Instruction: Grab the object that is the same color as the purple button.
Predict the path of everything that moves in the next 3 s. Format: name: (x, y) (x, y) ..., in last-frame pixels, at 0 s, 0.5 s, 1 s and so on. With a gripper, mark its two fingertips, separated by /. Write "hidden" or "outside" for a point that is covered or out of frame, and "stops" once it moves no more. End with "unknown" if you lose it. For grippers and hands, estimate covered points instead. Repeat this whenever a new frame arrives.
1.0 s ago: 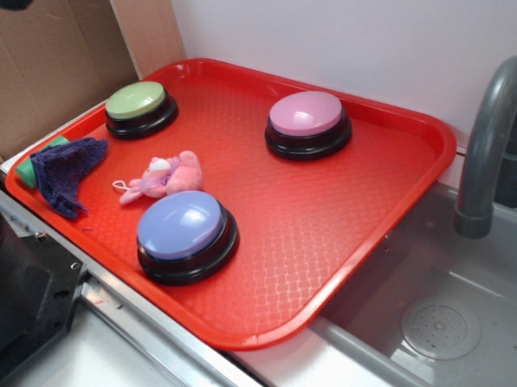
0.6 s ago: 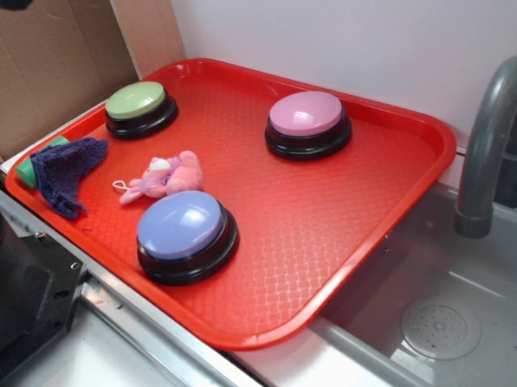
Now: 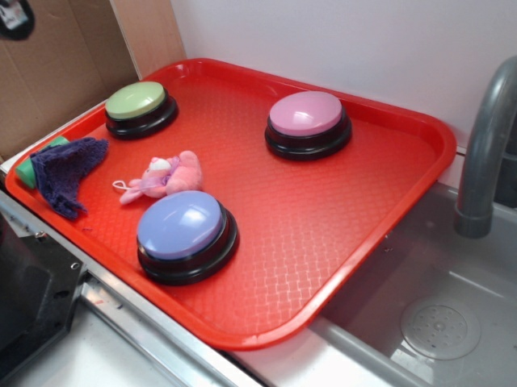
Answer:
dark purple knitted cloth: (65, 170) (65, 170) (65, 172) (65, 173) (74, 156) (98, 113) (121, 69)
robot's right gripper: outside/(25, 41) outside/(49, 91) (17, 151)/(72, 147) (40, 181)/(84, 179) (53, 182)/(77, 181) (58, 153)/(80, 153) (116, 74)/(135, 75)

